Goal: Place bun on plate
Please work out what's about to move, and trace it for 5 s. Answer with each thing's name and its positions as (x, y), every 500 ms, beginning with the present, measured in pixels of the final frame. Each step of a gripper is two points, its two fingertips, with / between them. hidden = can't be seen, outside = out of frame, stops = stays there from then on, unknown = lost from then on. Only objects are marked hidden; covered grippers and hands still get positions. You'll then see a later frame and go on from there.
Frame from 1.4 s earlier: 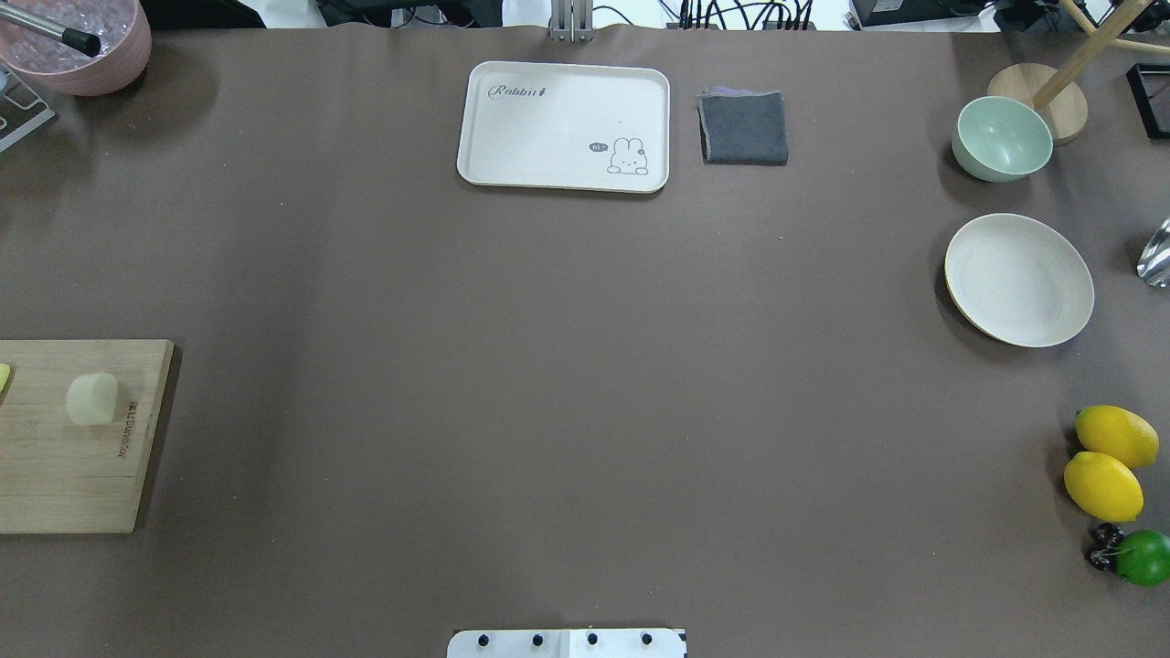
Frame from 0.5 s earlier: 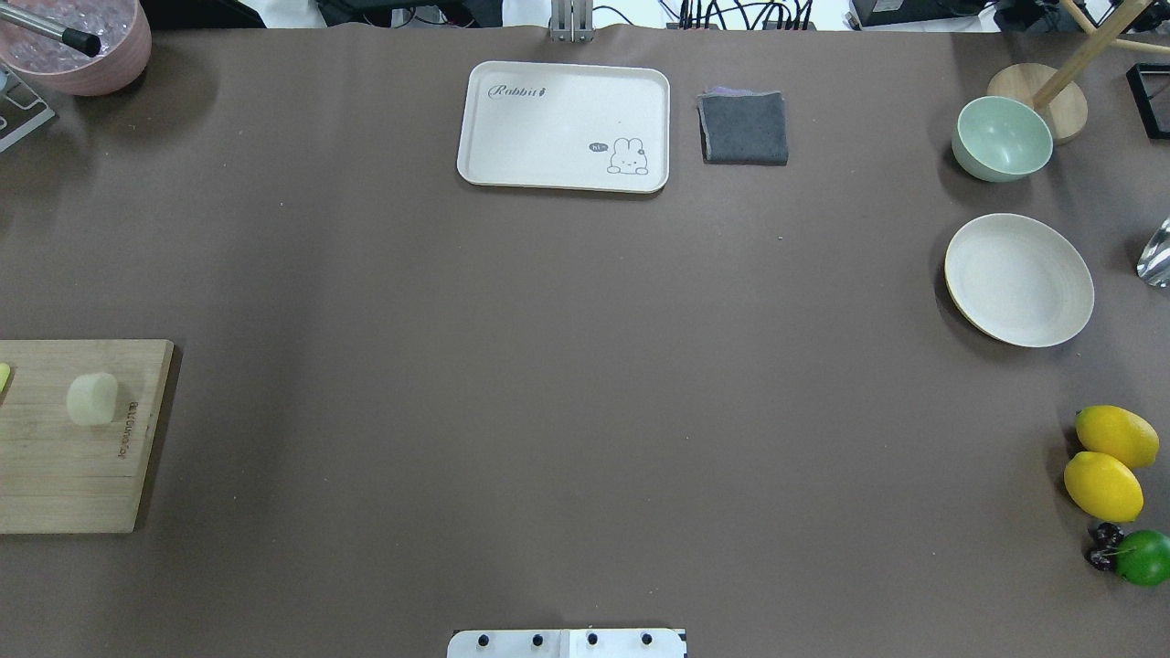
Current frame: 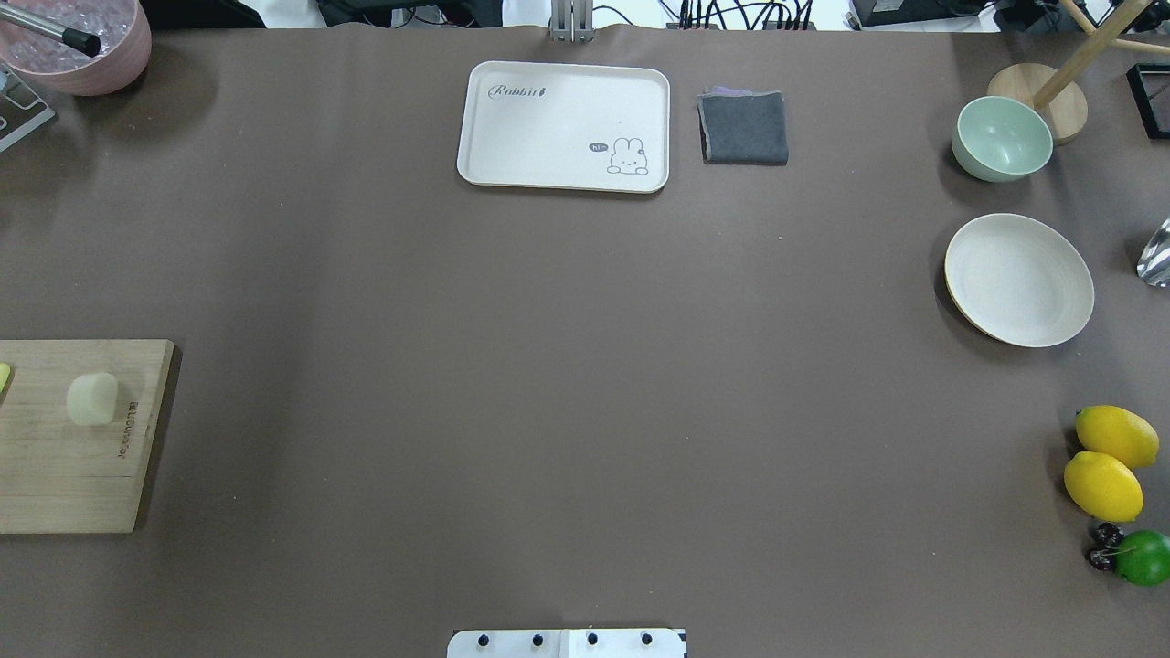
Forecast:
round cream plate: (1018, 280) (1018, 280) (1018, 280) (1018, 280) (1018, 280) (1018, 280) (1018, 280) (1018, 280) (1012, 282) (1001, 276) (967, 239)
robot's right gripper: outside outside outside outside (1167, 257)/outside (1103, 273)/(1165, 273) (1073, 294)/(1133, 292) (1066, 304)/(1114, 302) (1073, 301)/(1081, 301) (1071, 272)/(1075, 272) (1042, 242)/(1045, 243)

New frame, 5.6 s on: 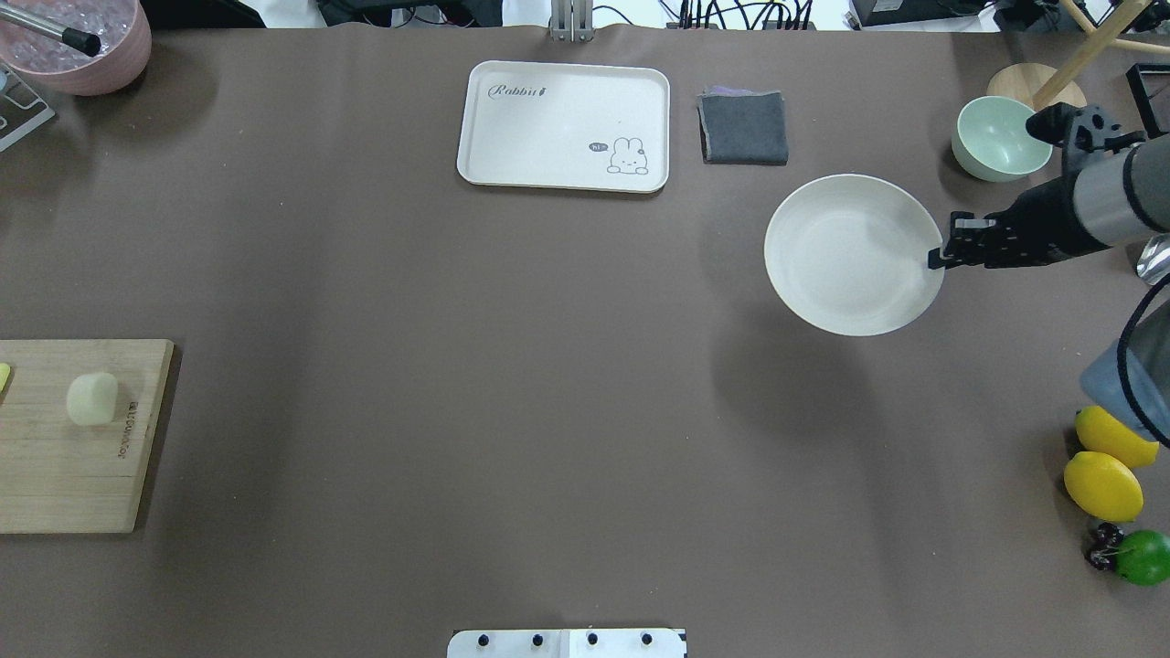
round cream plate: (854, 254) (754, 285) (654, 315) (556, 345) stops
pale steamed bun: (93, 398) (93, 398) (93, 398) (93, 398) (93, 398) (93, 398) (93, 398) (93, 398) (93, 398) (96, 391) (144, 336)
robot's left gripper: outside outside outside/(5, 246) outside/(53, 272) (3, 283)/(71, 288) (14, 324)/(80, 329) (30, 366)/(98, 371) (44, 382)/(104, 388) (68, 386)/(93, 388) (75, 379)/(95, 381) (105, 335)/(126, 337)
robot's right gripper: (922, 263)/(925, 264) (769, 309)/(772, 310) (677, 351)/(680, 352) (628, 357)/(631, 357) (625, 349)/(628, 350) (617, 319)/(659, 335) (626, 274)/(690, 300) (635, 256)/(699, 284) (670, 239)/(734, 266) (771, 215)/(836, 235) (918, 223)/(984, 229)

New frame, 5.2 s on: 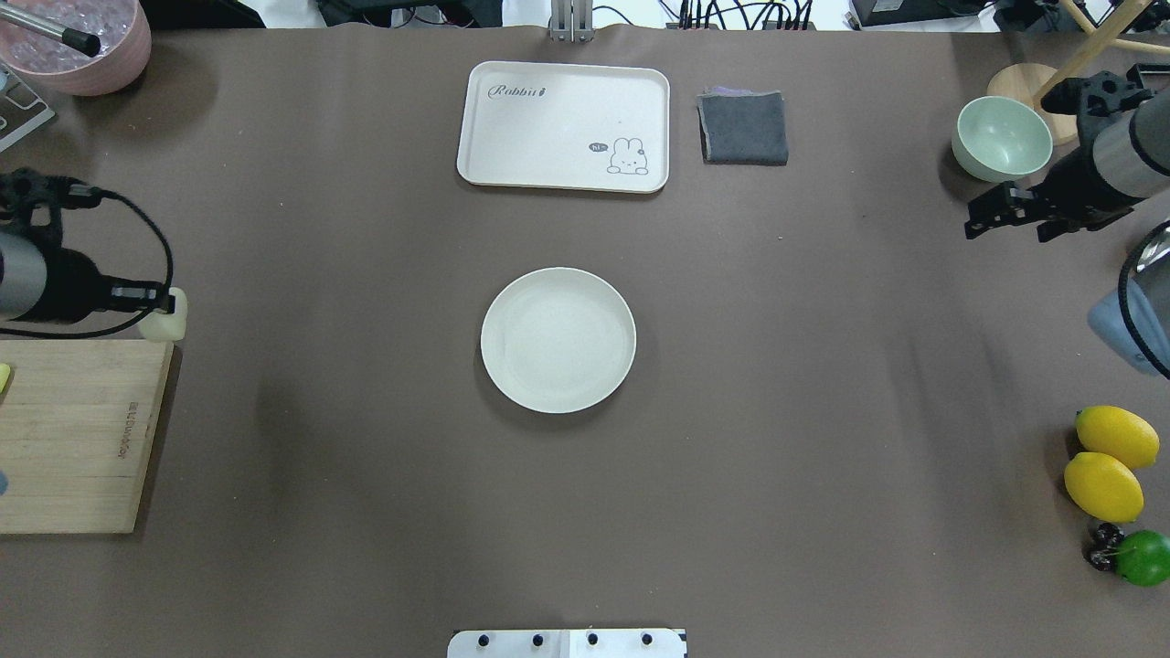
pale steamed bun: (163, 314) (323, 299) (445, 297) (534, 337) (551, 353) (555, 361) stops
robot's left gripper: (137, 305)/(159, 306) (295, 252)/(318, 251) (449, 288)/(471, 286) (520, 322)/(542, 319) (536, 337)/(560, 335) (539, 349)/(568, 347) (505, 305)/(575, 299) (345, 215)/(422, 212) (119, 139)/(205, 139) outside outside
robot's right gripper: (961, 231)/(1028, 234) (1083, 255)/(1151, 252) outside outside outside outside outside outside outside outside outside

